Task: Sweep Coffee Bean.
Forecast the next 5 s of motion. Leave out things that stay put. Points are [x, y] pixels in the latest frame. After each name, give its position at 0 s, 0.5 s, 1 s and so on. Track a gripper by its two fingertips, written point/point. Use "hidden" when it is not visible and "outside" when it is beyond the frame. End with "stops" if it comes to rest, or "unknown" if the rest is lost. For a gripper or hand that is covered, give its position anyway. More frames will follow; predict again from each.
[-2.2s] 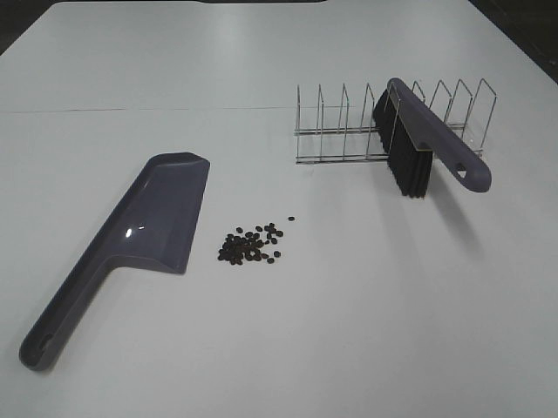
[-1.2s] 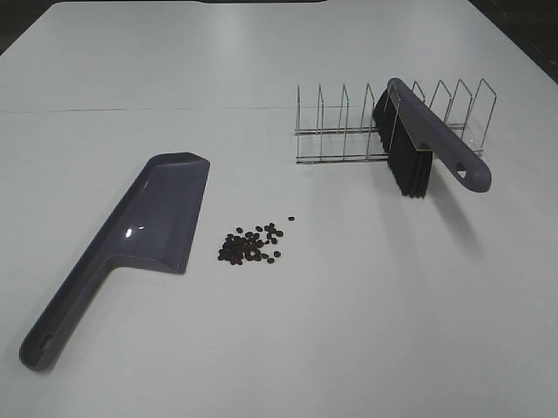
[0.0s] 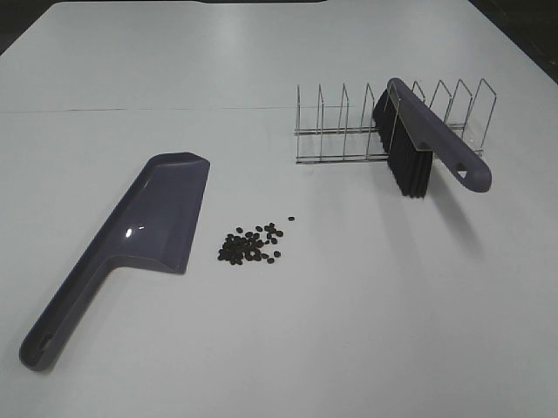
purple dustpan: [129, 242] [129, 242] [129, 242] [129, 242] [129, 242] [129, 242] [129, 242] [129, 242] [129, 242] [126, 242] [113, 245]
left gripper: outside outside outside outside outside [3, 273]/[0, 257] [69, 291]/[0, 277] [95, 295]/[20, 286] [108, 293]/[53, 283] [101, 287]/[71, 279] [83, 291]/[52, 283]

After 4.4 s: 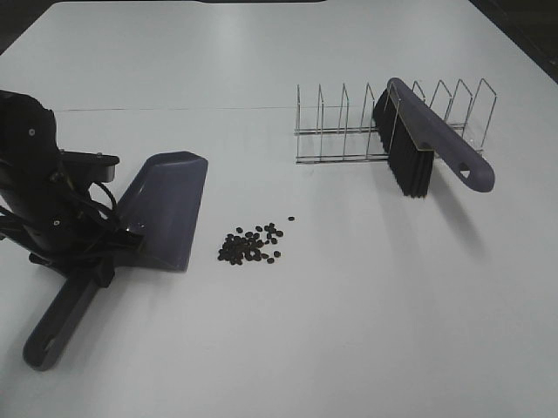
purple dustpan: [129, 241] [116, 245] [103, 248] [91, 252] stops
left gripper: [105, 286]/[75, 279] [87, 290]/[56, 282] [69, 294]/[37, 285] [53, 297]/[20, 289] [58, 302]/[24, 293] stops
right gripper: outside outside outside outside outside outside outside [480, 134]/[543, 148] [418, 112]/[497, 123] [398, 125]/[463, 132] [400, 138]/[459, 141]

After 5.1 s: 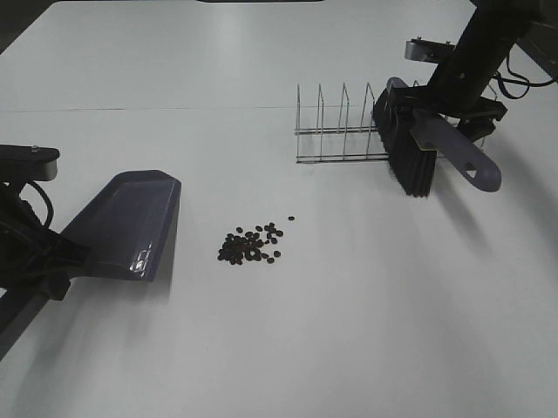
purple dustpan: [94, 253] [94, 253] [94, 253] [94, 253] [94, 253] [94, 253] [94, 253] [93, 253] [85, 228] [98, 269] [115, 285]
purple brush with black bristles: [425, 141] [428, 138] [431, 135] [432, 134] [432, 141] [432, 142] [432, 144] [436, 145] [469, 135] [497, 131] [453, 126]
left gripper: [60, 300]/[26, 290] [60, 300]/[26, 290] [60, 300]/[26, 290] [60, 300]/[26, 290] [60, 300]/[26, 290] [60, 300]/[26, 290] [60, 300]/[26, 290] [60, 299]/[26, 289] [54, 278]/[20, 268] [61, 321]/[26, 310] [80, 341]/[46, 330]
right gripper: [400, 142]/[458, 144] [404, 141]/[451, 140] [408, 140]/[443, 136] [411, 141]/[439, 136] [411, 148]/[439, 143] [411, 149]/[439, 144] [412, 150]/[440, 144] [415, 150]/[443, 145] [446, 145]/[479, 138] [478, 143]/[516, 136] [422, 137]/[460, 129]

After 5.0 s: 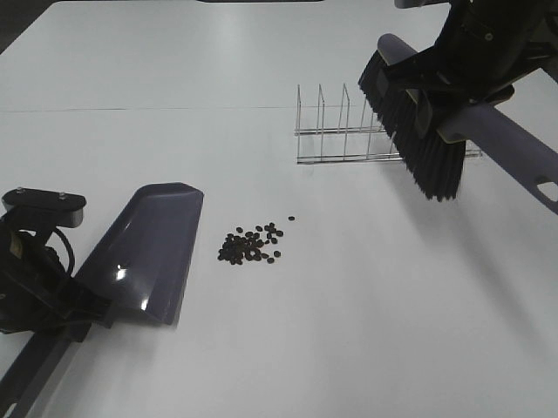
purple dustpan: [115, 285] [124, 279] [134, 274] [142, 269] stops
purple brush with black bristles: [453, 126] [446, 144] [438, 163] [427, 184] [356, 238] [261, 266] [212, 271] [212, 240] [232, 212] [285, 201] [338, 241]
pile of coffee beans: [249, 245] [249, 245] [249, 245] [249, 245] [246, 246] [234, 249] hidden hidden [154, 242] [156, 241] [158, 243]
left gripper: [80, 341]/[46, 330] [91, 334]/[58, 323] [102, 327]/[69, 315] [112, 320]/[80, 308] [111, 318]/[79, 307] [111, 317]/[78, 306] [109, 316]/[77, 303] [108, 316]/[77, 302] stops
right gripper: [422, 137]/[460, 129] [416, 155]/[452, 147] [409, 173]/[444, 165] [400, 194]/[432, 185] [329, 244]/[363, 235] [231, 263]/[269, 258] [186, 257]/[223, 256] [188, 239]/[226, 235] [208, 219]/[245, 212] [258, 209]/[293, 198] [309, 246]/[344, 233]

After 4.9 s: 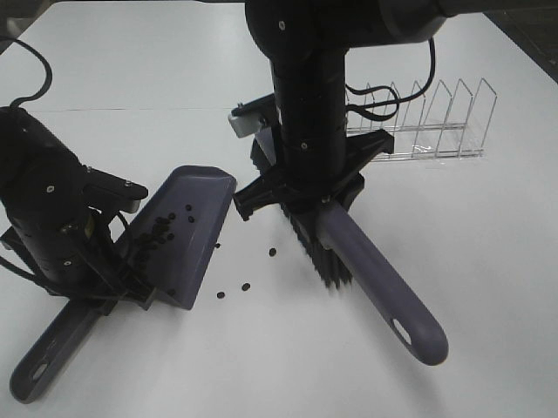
purple dustpan: [143, 266] [148, 267] [146, 267] [146, 267] [146, 267] [147, 265] [148, 265] [149, 265] stops
purple brush with black bristles: [337, 235] [339, 257] [314, 292] [247, 302] [194, 287] [179, 241] [203, 207] [245, 192] [305, 173] [384, 171] [453, 200]
pile of coffee beans: [157, 241] [162, 246] [162, 246] [157, 248] [154, 249] hidden [149, 252] [155, 251] [157, 252] [160, 250] [159, 246]
left gripper: [106, 315]/[77, 300] [102, 312]/[75, 294] [99, 310]/[73, 292] [98, 308]/[72, 291] [96, 307]/[71, 289] [95, 306]/[70, 288] [96, 307]/[71, 288] [101, 308]/[74, 290] [107, 310]/[80, 293] [114, 313]/[85, 298] [120, 314]/[89, 301]
right gripper: [308, 240]/[343, 227] [311, 262]/[346, 249] [289, 296]/[323, 286] [221, 293]/[258, 293] [169, 272]/[207, 278] [156, 228]/[195, 233] [178, 197]/[217, 199] [224, 189]/[261, 184] [281, 171]/[317, 162] [360, 173]/[398, 162] [431, 210]/[468, 196]

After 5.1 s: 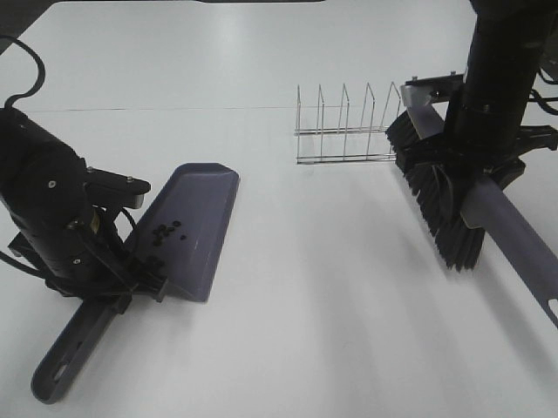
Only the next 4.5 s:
purple brush with black bristles: [471, 207] [466, 223] [443, 192] [454, 185] [438, 163] [431, 150] [428, 145] [425, 140] [423, 133] [422, 122]
right gripper: [450, 219]/[487, 205] [441, 236]/[477, 221] [421, 204]/[454, 191] [430, 195]/[463, 184] [417, 173]/[446, 164] [409, 161]/[439, 153] [408, 156]/[437, 148] [406, 151]/[435, 144] [403, 142]/[434, 136] [396, 128]/[434, 123]

